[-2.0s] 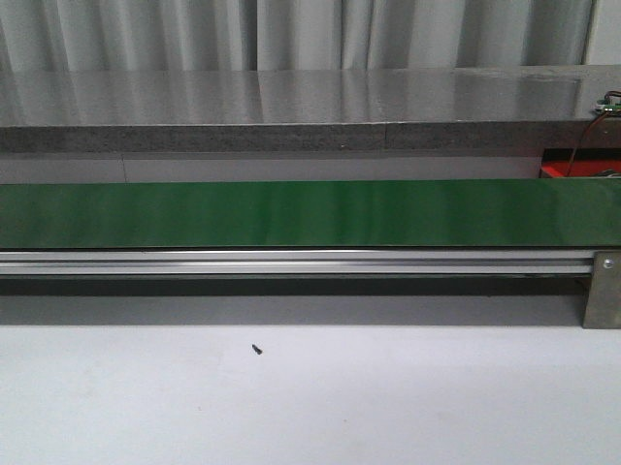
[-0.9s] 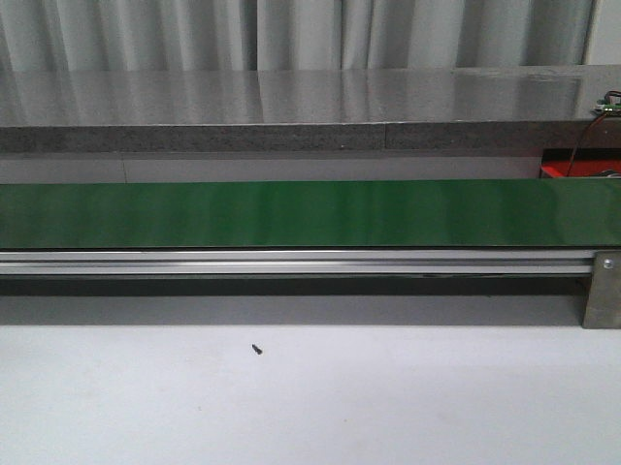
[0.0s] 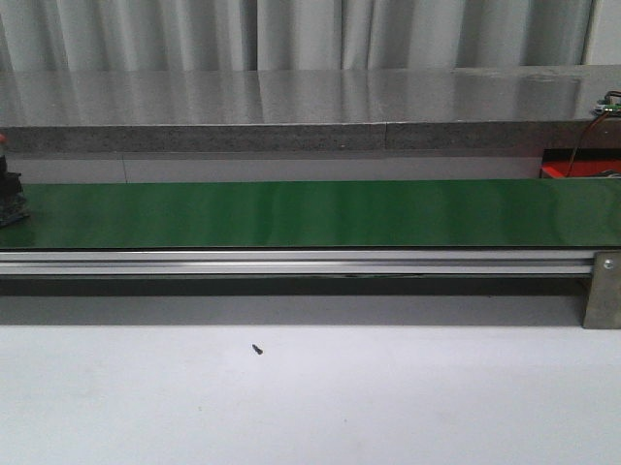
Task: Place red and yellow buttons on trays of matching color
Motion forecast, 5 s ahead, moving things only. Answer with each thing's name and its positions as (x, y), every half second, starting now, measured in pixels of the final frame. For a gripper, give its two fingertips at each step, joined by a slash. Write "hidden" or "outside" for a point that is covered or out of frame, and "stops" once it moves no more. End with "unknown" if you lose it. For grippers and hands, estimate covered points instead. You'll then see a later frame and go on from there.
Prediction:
red push button: (5, 186) (32, 180) (73, 179) (114, 179) (156, 179) (197, 179) (237, 179) (280, 178) (321, 178) (362, 178) (403, 177)

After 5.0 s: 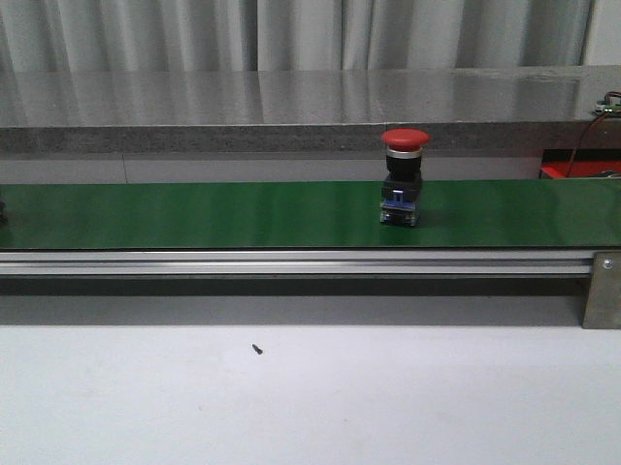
red push button: (404, 177) (446, 176) (492, 176) (536, 175) (573, 176) (599, 158) (611, 78) hidden hidden hidden hidden
red push button: (1, 205) (14, 184) (51, 181) (93, 181) (130, 180) (171, 180) (216, 180) (258, 179) (300, 179) (341, 179) (381, 178)
robot's right gripper: outside outside outside outside (579, 146)/outside (573, 170)/(609, 170) outside outside outside outside outside

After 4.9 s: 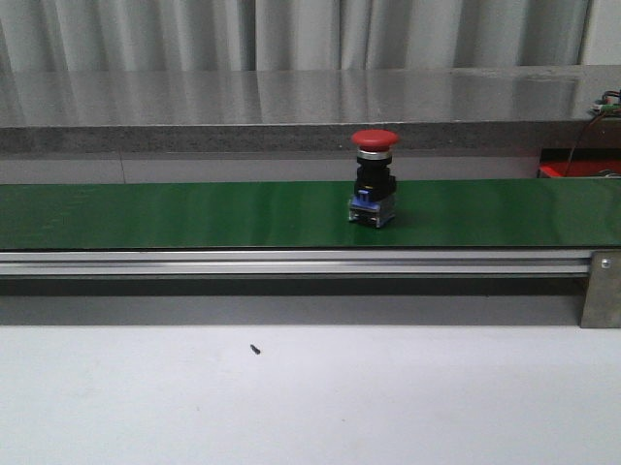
red push button: (374, 178) (412, 178) (454, 177) (489, 153) (545, 104) hidden hidden hidden hidden hidden hidden
robot's right gripper: outside (592, 118)/outside (475, 126)/(524, 118) (471, 176)/(499, 171) (580, 74)/(614, 71) outside outside outside outside outside outside

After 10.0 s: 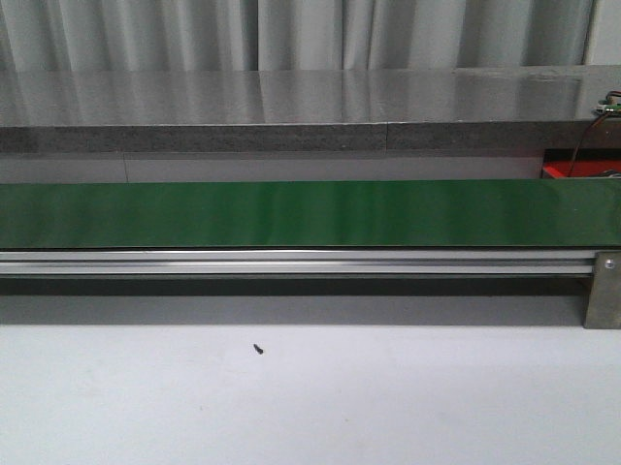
yellow push button: hidden hidden hidden hidden (2, 196) (12, 187) (39, 181) (79, 180) (120, 180) (163, 179) (204, 179)

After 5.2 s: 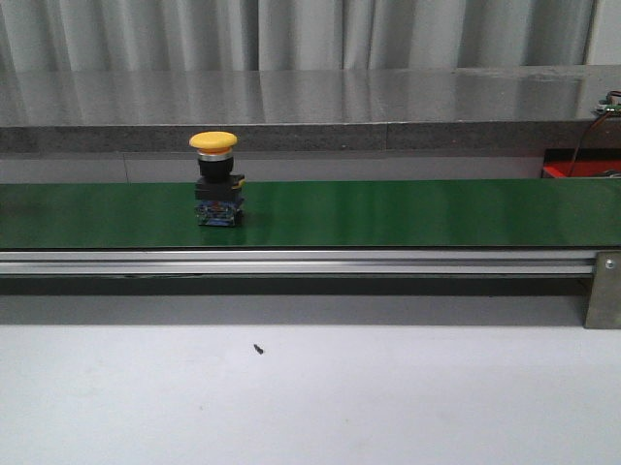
yellow push button: (218, 179) (259, 178) (299, 178) (340, 178) (381, 178) (423, 177) (467, 176) (514, 176) (554, 177) hidden hidden
yellow push button: hidden hidden hidden hidden (60, 174) (97, 174) (137, 173) (180, 173) (220, 173) (255, 173) (295, 173)
robot's right gripper: outside outside outside outside outside outside outside (540, 136)/(596, 135) (529, 161)/(565, 159) (588, 125)/outside outside

